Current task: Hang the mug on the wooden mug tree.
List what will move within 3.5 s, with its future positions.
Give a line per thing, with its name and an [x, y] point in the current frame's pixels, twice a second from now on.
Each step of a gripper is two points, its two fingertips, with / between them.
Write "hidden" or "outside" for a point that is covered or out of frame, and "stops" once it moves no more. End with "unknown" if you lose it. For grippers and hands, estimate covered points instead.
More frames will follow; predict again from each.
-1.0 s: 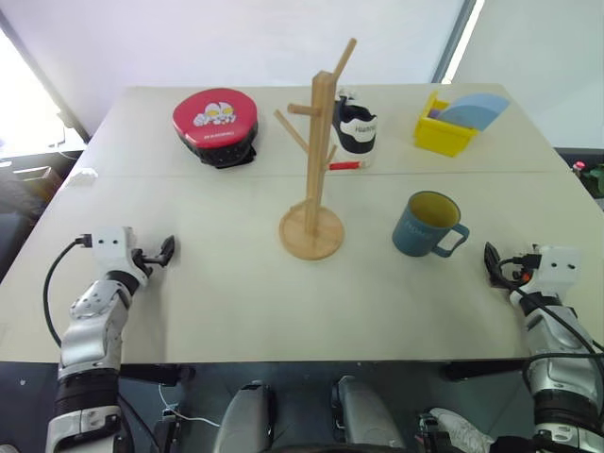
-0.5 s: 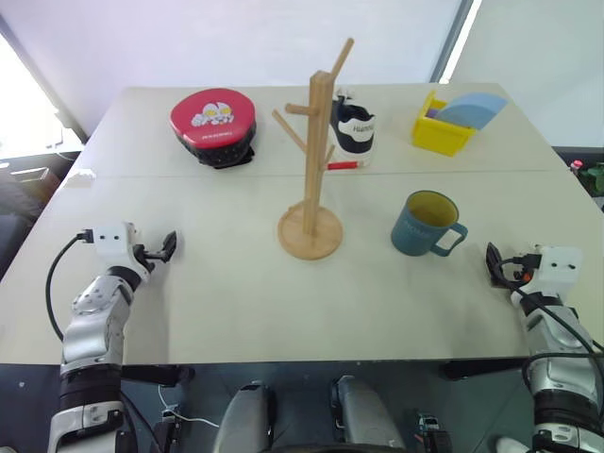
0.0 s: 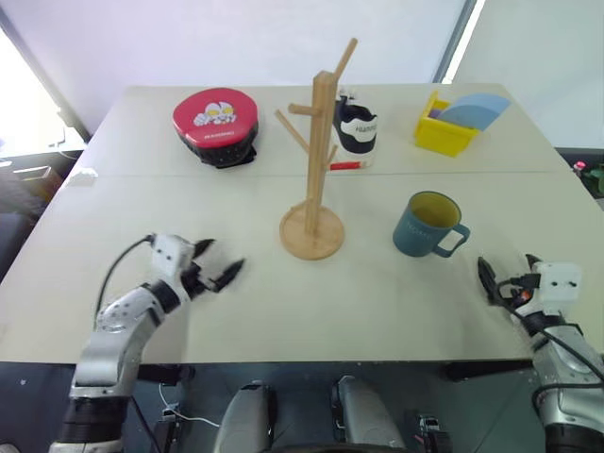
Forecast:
blue mug with yellow interior: [428, 224] [428, 224] [429, 227] [426, 227] [418, 238] [389, 220] [361, 202] [343, 191]
left gripper: [244, 260]/[215, 240] [327, 302]/[308, 260] [327, 302]/[307, 260] [327, 303]/[308, 260] [327, 304]/[306, 261] [305, 282]/[284, 242] [284, 261]/[261, 222] [271, 247]/[248, 210]
right gripper: [480, 257]/[527, 254] [435, 252]/[478, 244] [447, 245]/[492, 243] [440, 241]/[481, 232] [439, 248]/[451, 245] [411, 214]/[420, 210] [383, 181]/[388, 175] [365, 161]/[368, 155]

